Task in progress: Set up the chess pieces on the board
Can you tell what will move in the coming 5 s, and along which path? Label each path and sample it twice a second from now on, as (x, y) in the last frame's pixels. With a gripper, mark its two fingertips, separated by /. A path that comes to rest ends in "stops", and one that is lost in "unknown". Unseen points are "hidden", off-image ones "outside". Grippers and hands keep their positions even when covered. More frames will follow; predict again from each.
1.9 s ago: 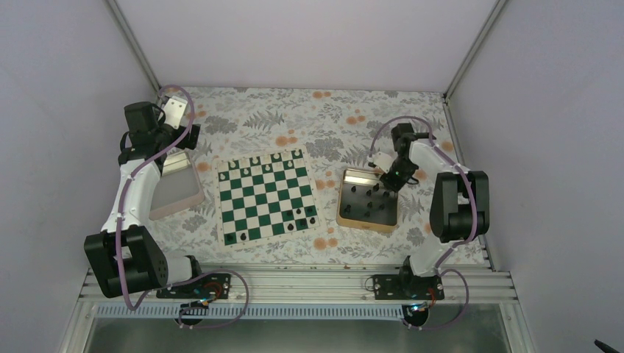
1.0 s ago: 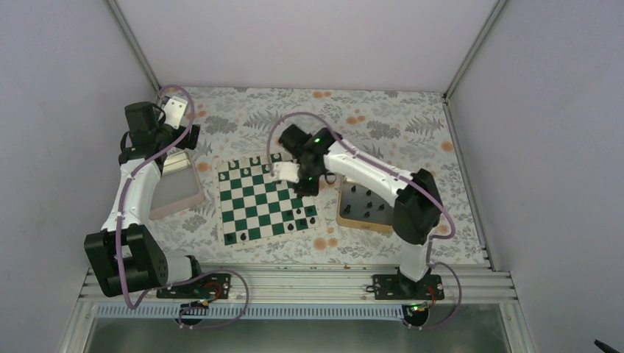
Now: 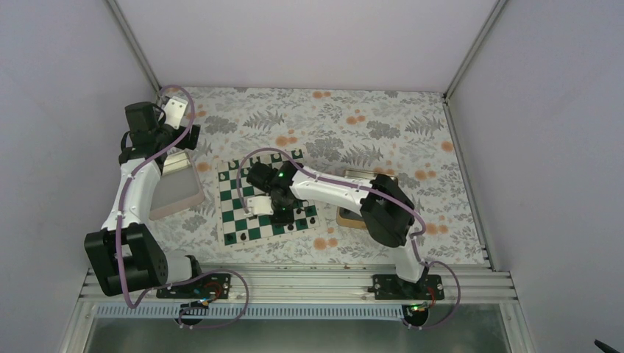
robot's right gripper: (277, 222)/(277, 220) (277, 224)/(277, 222) (278, 226)/(278, 223) (279, 221)/(279, 212) (356, 173)/(361, 165) (373, 180)/(379, 174) (376, 183)/(380, 178) (376, 186)/(380, 182) (375, 186)/(378, 184) (376, 182)/(376, 181) (316, 156)/(316, 155)

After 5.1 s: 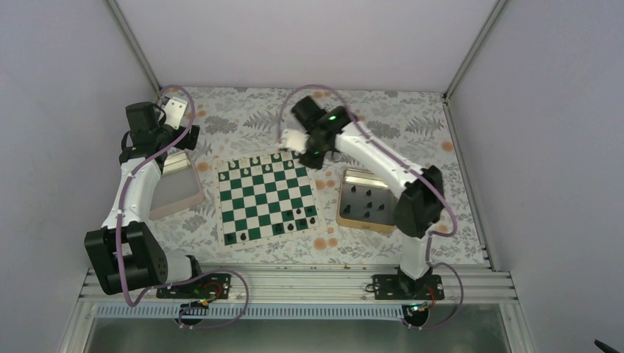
robot's right gripper: (304, 161)/(305, 160) (261, 215)/(260, 214) (257, 225)/(257, 223) (262, 217)/(262, 216) (257, 228)/(257, 227) stops

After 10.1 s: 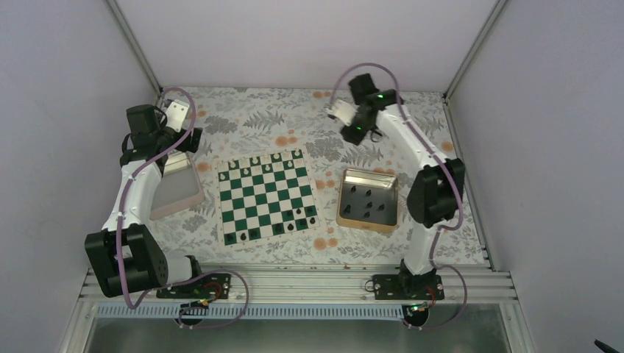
tall black chess piece: (347, 208) (347, 208) (347, 208) (347, 208) (347, 208) (347, 208) hidden hidden hidden (266, 228) (267, 230)
robot's right gripper: (345, 141)/(350, 133) (352, 194)/(357, 186) (347, 207)/(351, 199) (346, 209)/(350, 201) (346, 209)/(349, 204) (348, 207)/(349, 205) (336, 184)/(337, 182) (284, 197)/(284, 195) (266, 222)/(266, 220) (266, 229)/(265, 227) (266, 230)/(266, 228)

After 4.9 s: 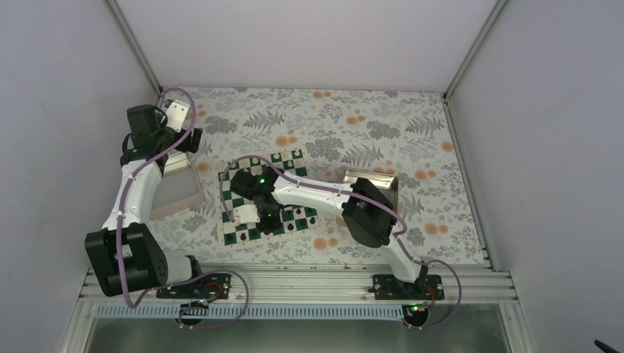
robot's left gripper: (171, 118)/(201, 131) (171, 118)/(201, 131) (171, 118)/(201, 131) (171, 118)/(201, 131) (171, 118)/(201, 131) (171, 118)/(201, 131) (171, 118)/(201, 131) (172, 118)/(202, 131) (172, 118)/(202, 131) (169, 120)/(199, 133) (158, 121)/(189, 133)
robot's right gripper: (266, 230)/(266, 228) (266, 231)/(266, 227) (263, 231)/(262, 222) (330, 158)/(335, 150) (367, 194)/(372, 188) (360, 189)/(365, 182) (353, 186)/(357, 180) (353, 188)/(355, 186) (341, 176)/(341, 175) (257, 186)/(257, 185) (232, 214)/(232, 213)

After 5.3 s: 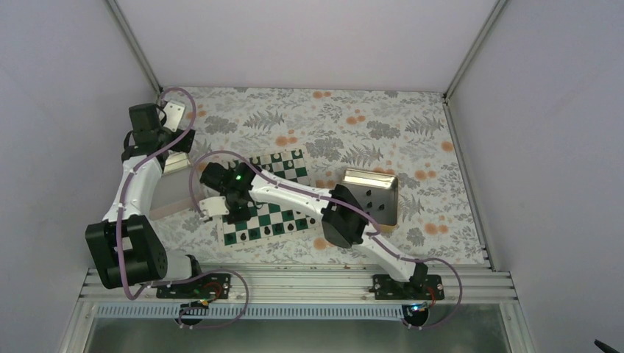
robot's right gripper: (231, 217)/(231, 216) (228, 221)/(228, 220) (229, 226)/(229, 225) (228, 226)/(228, 225) (229, 228)/(229, 227) (229, 228)/(229, 225) (231, 228)/(229, 223) (281, 166)/(281, 162) (359, 179)/(361, 175) (369, 188)/(373, 185) (368, 189)/(371, 185)

